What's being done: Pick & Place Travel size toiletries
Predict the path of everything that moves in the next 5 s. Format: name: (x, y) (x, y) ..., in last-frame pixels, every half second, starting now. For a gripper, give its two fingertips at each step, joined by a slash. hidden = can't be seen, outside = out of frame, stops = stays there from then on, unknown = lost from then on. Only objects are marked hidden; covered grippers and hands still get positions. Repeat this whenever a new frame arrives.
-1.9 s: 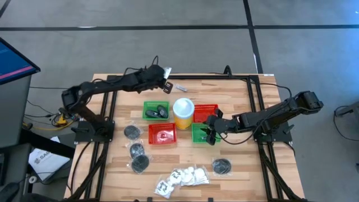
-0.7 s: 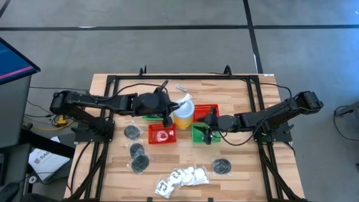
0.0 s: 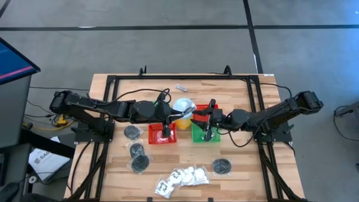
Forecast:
small silver toiletry packet: (188, 111) (190, 113) (194, 117) (196, 117) (197, 118) (198, 123) (199, 127) (205, 129) (207, 131) stops
robot's left gripper: (183, 113)/(183, 115) (184, 115)/(184, 117) (187, 121)/(187, 122) (188, 121)/(188, 123) (188, 120)/(188, 125) (185, 119)/(184, 124) (183, 121)/(183, 126) (181, 123)/(181, 128) stops
robot's right gripper: (190, 119)/(191, 112) (191, 116)/(192, 109) (192, 119)/(193, 111) (192, 118)/(192, 116) (192, 118)/(192, 118) (194, 122)/(194, 122) (197, 128)/(197, 128) (204, 129)/(204, 129) (206, 130)/(206, 129) (206, 131)/(207, 129) (205, 138)/(205, 135)

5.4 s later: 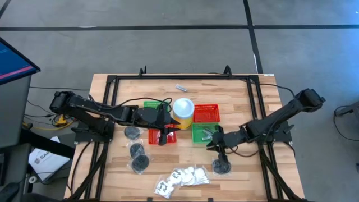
bag of white cotton balls: (188, 176) (188, 176) (188, 176) (187, 177) (187, 177) (186, 178) (185, 178) (186, 173) (185, 166) stops
bag of white cotton balls: (200, 176) (200, 176) (200, 176) (200, 176) (200, 176) (200, 176) (200, 176) (194, 172) (190, 167) stops
labelled bag of round white pads: (176, 177) (176, 177) (176, 177) (175, 177) (174, 177) (173, 177) (172, 177) (170, 175) (169, 171) stops
robot's left gripper: (180, 124)/(181, 129) (180, 131)/(180, 135) (177, 144)/(176, 149) (174, 153)/(174, 158) (174, 155)/(173, 160) (175, 155)/(174, 160) (175, 155)/(174, 160) (175, 155)/(174, 160) (175, 155)/(175, 160) (176, 155)/(175, 160) (184, 158)/(183, 163)
robot's right gripper: (206, 150)/(206, 148) (203, 162)/(203, 160) (199, 169)/(199, 163) (195, 176)/(195, 169) (194, 175)/(195, 169) (192, 172)/(193, 167) (189, 171)/(189, 170) (190, 167)/(190, 167) stops

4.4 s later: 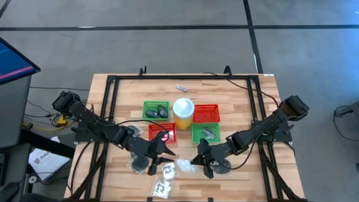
bag of white cotton balls: (185, 165) (185, 167) (185, 167) (185, 167) (185, 167) (185, 164) (181, 155) (175, 144) (171, 137) (168, 131) (166, 129)
bag of white cotton balls: (189, 166) (189, 167) (189, 168) (189, 168) (189, 168) (191, 159) stops
robot's left gripper: (175, 155)/(175, 160) (182, 157)/(182, 162) (189, 160)/(188, 164) (191, 161)/(190, 165) (191, 162)/(191, 162) (190, 162)/(190, 162) (184, 153)/(184, 153) (177, 142)/(177, 142) (173, 132)/(173, 132) (168, 125)/(168, 125) (166, 124)/(166, 124)

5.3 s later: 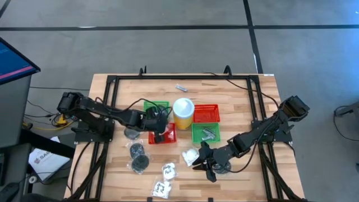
robot's left gripper: (164, 124)/(164, 124) (164, 119)/(164, 119) (163, 116)/(165, 120) (163, 121)/(165, 126) (165, 130)/(167, 135) (168, 134)/(168, 139) stops
robot's right gripper: (192, 169)/(192, 166) (192, 169)/(192, 166) (193, 168)/(192, 165) (195, 162)/(195, 159) (199, 161)/(199, 157) (200, 161)/(202, 155) (201, 159)/(203, 154) (201, 160)/(203, 156) (201, 159)/(201, 157) (201, 161)/(201, 161) (199, 160)/(199, 160)

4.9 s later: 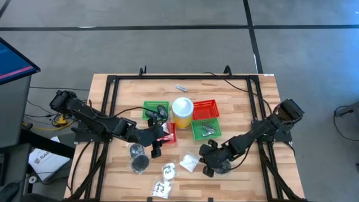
bag of white cotton balls: (190, 163) (188, 158) (188, 151) (187, 144) (186, 141) (184, 139) (184, 137) (184, 137) (179, 134) (173, 132) (167, 132)
robot's left gripper: (169, 135)/(170, 140) (170, 135)/(171, 140) (173, 135)/(174, 140) (178, 135)/(179, 140) (181, 134)/(181, 139) (183, 129)/(183, 134) (183, 130)/(183, 130) (183, 131)/(183, 131) (181, 131)/(181, 131) (173, 128)/(173, 128) (168, 127)/(168, 127)
robot's right gripper: (200, 161)/(200, 161) (199, 157)/(199, 157) (198, 149)/(198, 149) (197, 141)/(197, 141) (195, 137)/(195, 137) (195, 137)/(195, 137) (195, 137)/(195, 137) (195, 138)/(195, 136) (197, 138)/(198, 135) stops

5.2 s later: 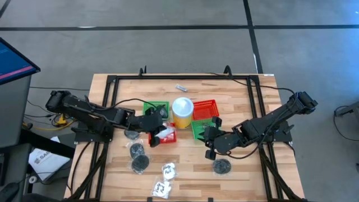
robot's left gripper: (166, 128)/(166, 128) (161, 128)/(161, 128) (161, 127)/(161, 127) (161, 124)/(162, 128) (160, 124)/(161, 129) (152, 140)/(152, 145) (139, 147)/(141, 151) (135, 148)/(137, 152) (138, 150)/(140, 154) (141, 152)/(142, 153) (143, 154)/(144, 156)

